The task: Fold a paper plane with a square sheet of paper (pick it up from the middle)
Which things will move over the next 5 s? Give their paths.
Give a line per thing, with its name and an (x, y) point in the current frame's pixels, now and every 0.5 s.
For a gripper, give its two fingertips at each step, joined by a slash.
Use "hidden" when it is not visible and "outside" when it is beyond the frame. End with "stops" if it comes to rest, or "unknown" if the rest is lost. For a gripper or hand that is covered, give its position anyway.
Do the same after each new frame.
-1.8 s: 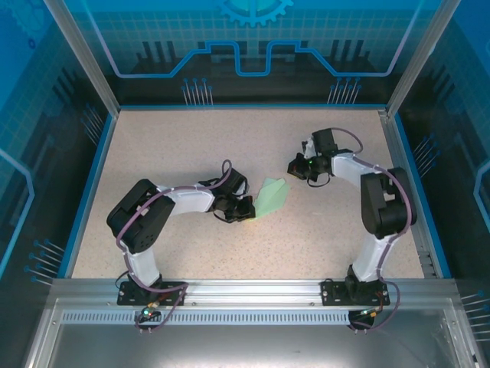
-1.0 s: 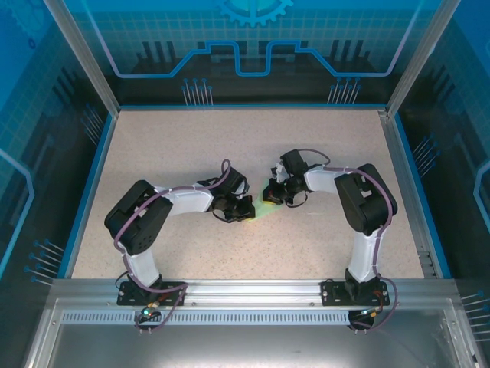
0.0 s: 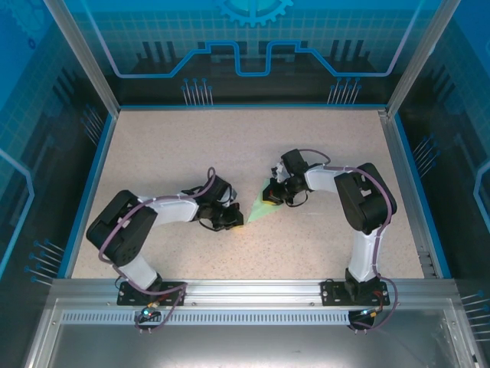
light green folded paper: (271, 197) (271, 197) (271, 197) (269, 194) (268, 190) (264, 174) (259, 161) (246, 160) (234, 159) (236, 177) (237, 189)
robot's left gripper: (242, 225)/(242, 225) (248, 200)/(255, 198) (249, 198)/(256, 195) (248, 196)/(255, 193) (235, 194)/(247, 185) (245, 180)/(256, 168) (255, 171)/(258, 166) (254, 173)/(255, 173) (234, 166)/(235, 166) (221, 184)/(228, 186) (210, 182)/(229, 177)
robot's right gripper: (263, 201)/(263, 201) (270, 180)/(277, 183) (273, 189)/(280, 194) (266, 189)/(272, 193) (265, 180)/(265, 180) (265, 155)/(265, 155) (263, 155)/(263, 156) (265, 157)/(269, 164) (291, 160)/(306, 169) (298, 167)/(315, 176) (266, 180)/(283, 184)

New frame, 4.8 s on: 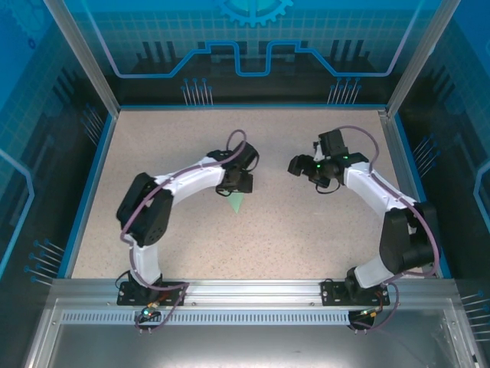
light green folded paper: (237, 189) (237, 189) (237, 189) (243, 190) (248, 191) (250, 191) (253, 194) stops
robot's left gripper: (227, 186)/(244, 187) (197, 192)/(215, 183) (191, 193)/(208, 182) (195, 192)/(212, 180) (204, 192)/(222, 178) (211, 192)/(229, 178) (216, 194)/(234, 181) (224, 198)/(241, 185) (236, 209)/(250, 197) (244, 206)/(252, 198) (246, 205)/(252, 199)
robot's right gripper: (292, 170)/(309, 178) (230, 192)/(243, 192) (225, 201)/(236, 201) (251, 209)/(260, 205) (248, 197)/(257, 198) (248, 200)/(257, 201) (257, 204)/(266, 203) (258, 199)/(267, 200) stops

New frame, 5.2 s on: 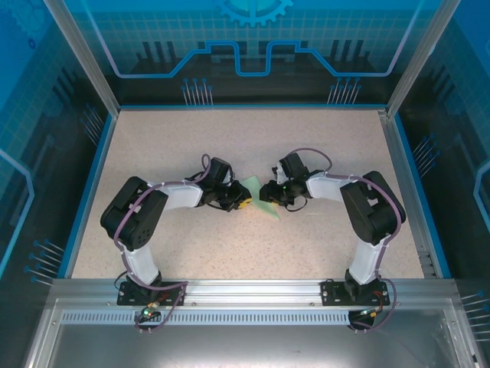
robot's left gripper: (249, 202)/(251, 200) (251, 200)/(251, 200) (251, 198)/(251, 198) (250, 197)/(250, 197) (245, 195)/(249, 192) (227, 186)/(237, 177) (232, 188)/(241, 180) (241, 193)/(249, 187) (248, 191)/(254, 186) (252, 189)/(257, 186) (254, 190)/(258, 187)
robot's right gripper: (261, 199)/(268, 201) (269, 193)/(278, 192) (255, 204)/(261, 197) (255, 205)/(258, 200) (254, 202)/(254, 201) (251, 200)/(251, 200) (257, 196)/(257, 196) (260, 198)/(260, 198) stops

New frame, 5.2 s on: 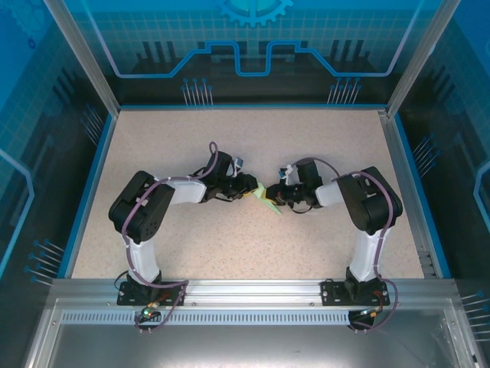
robot's left gripper: (254, 190)/(258, 187) (254, 193)/(258, 190) (254, 195)/(258, 193) (255, 196)/(258, 194) (255, 196)/(257, 195) (254, 197)/(256, 195) (254, 196)/(256, 195) (256, 194)/(260, 192) (262, 197)/(265, 195) stops
robot's right gripper: (263, 197)/(263, 197) (262, 198)/(262, 198) (262, 198)/(262, 198) (262, 198)/(262, 198) (261, 198)/(262, 198) (264, 200)/(267, 202) (268, 204)/(268, 204) stops

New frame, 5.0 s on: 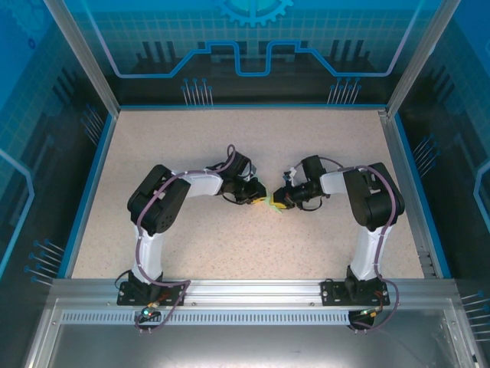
robot's right gripper: (270, 203)/(271, 204) (273, 206)/(274, 207) (276, 201)/(278, 202) (266, 205)/(267, 205) (270, 208)/(271, 208) (271, 209)/(272, 209) (273, 210)/(273, 210) (276, 214)/(276, 214) (282, 219)/(283, 219) (273, 208)/(273, 208) (270, 204)/(270, 204)

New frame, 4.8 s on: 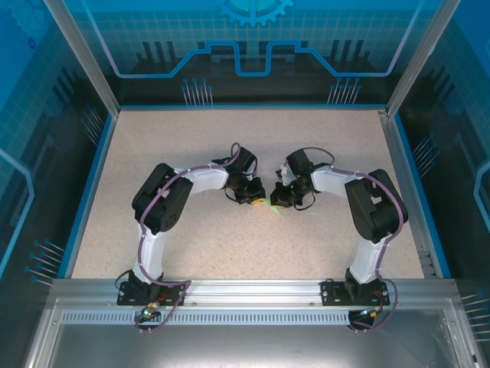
robot's left gripper: (260, 200)/(262, 200) (261, 200)/(262, 200) (260, 200)/(262, 200) (261, 200)/(262, 199) (264, 202)/(266, 201) (269, 203)/(271, 202) (267, 202)/(269, 202) (260, 196)/(262, 195) (248, 188)/(250, 187) (238, 177)/(240, 176) (233, 168)/(236, 167)

